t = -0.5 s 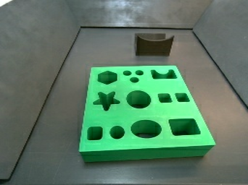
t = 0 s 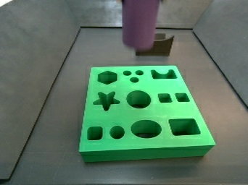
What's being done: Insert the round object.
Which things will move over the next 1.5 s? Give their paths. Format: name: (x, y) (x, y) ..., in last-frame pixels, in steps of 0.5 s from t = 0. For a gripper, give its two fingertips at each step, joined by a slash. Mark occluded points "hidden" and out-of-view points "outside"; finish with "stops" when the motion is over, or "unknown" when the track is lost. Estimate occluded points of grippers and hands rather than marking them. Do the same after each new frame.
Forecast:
purple cylinder: (140, 14) (136, 47) (139, 65) (142, 84)
robot gripper: (121, 2)/(162, 2) (118, 47)/(153, 49) (123, 67)/(155, 68) (128, 87)/(157, 88)

